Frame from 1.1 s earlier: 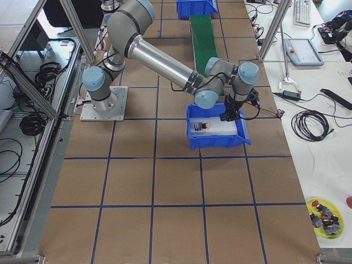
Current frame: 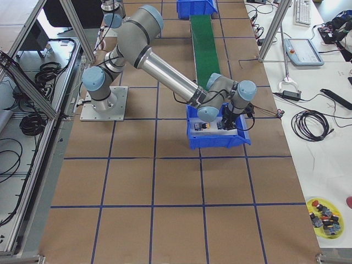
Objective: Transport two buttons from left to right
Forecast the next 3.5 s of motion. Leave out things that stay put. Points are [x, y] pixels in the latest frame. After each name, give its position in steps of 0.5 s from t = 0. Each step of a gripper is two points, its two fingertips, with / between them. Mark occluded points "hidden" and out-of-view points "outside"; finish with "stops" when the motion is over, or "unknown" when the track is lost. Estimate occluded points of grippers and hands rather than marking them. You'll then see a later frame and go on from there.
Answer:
robot's right gripper: [223, 123]/[225, 130] [225, 116]/[230, 130] [229, 99]/[235, 113] [221, 67]/[223, 80] [201, 42]/[200, 54] [188, 36]/[187, 48] stops

